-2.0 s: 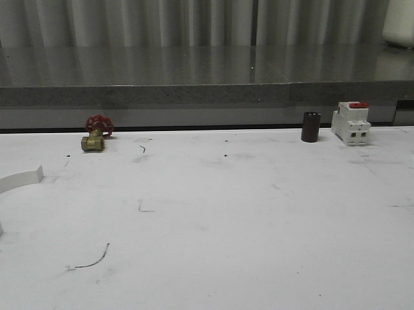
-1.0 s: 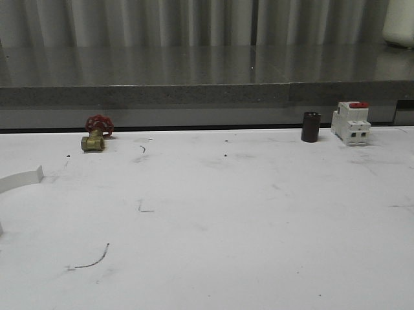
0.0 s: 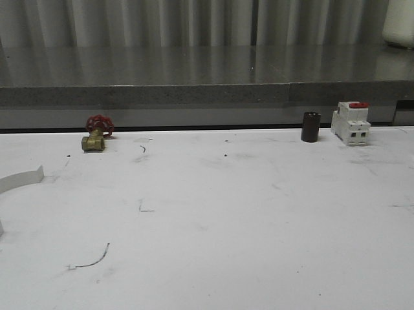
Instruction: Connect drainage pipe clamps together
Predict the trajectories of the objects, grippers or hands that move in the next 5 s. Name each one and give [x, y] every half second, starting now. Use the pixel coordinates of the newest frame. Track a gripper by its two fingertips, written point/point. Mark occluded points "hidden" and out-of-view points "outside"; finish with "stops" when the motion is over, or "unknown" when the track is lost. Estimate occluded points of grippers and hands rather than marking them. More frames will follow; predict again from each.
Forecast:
white half-ring pipe clamp: [5, 197] [5, 197] [5, 197] [5, 197] [5, 197] [5, 197] [5, 197] [18, 184] [41, 156] [164, 140] [176, 174]
robot's left gripper: outside outside outside outside outside outside outside outside outside/[8, 147] [137, 126]/[149, 125] [157, 163]/[169, 161]

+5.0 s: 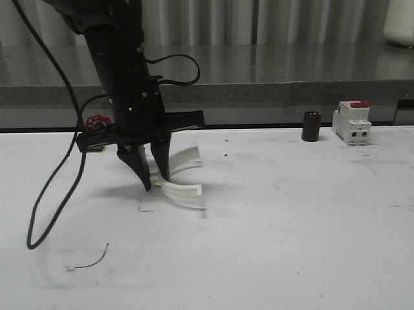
white half-ring pipe clamp: [177, 175] [184, 185] stops
robot's left gripper: [157, 165]/[169, 162] [159, 167]/[178, 163] [159, 115]/[188, 110] [118, 11]/[119, 11] outside outside outside stops

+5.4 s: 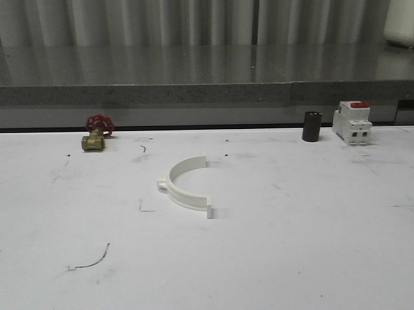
white half-ring pipe clamp: hidden hidden hidden hidden hidden [297, 152] [249, 171] [235, 176] [234, 181] [237, 186] [235, 185]
robot's right gripper: outside outside outside outside outside [317, 149]/[333, 148] [252, 172]/[267, 171] [247, 174]/[262, 173] [251, 175]/[266, 175] [251, 183]/[266, 183] [250, 182]/[265, 182]

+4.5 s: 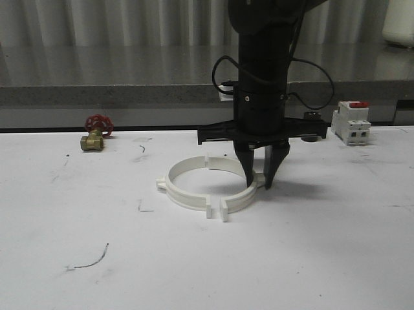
robot's right gripper: [251, 183]/[266, 183] [250, 182]/[265, 182] [248, 181]/[263, 181] [247, 181]/[262, 181] [247, 181]/[262, 182] [247, 181]/[262, 182] [247, 182]/[262, 182] [247, 182]/[262, 182] [247, 182]/[262, 182] [237, 182]/[267, 184] [235, 153]/[265, 156]

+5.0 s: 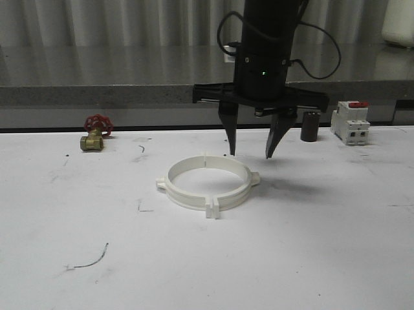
robot's right gripper: [236, 150]/[266, 153] [287, 117]/[287, 117] outside outside outside outside outside outside outside outside outside

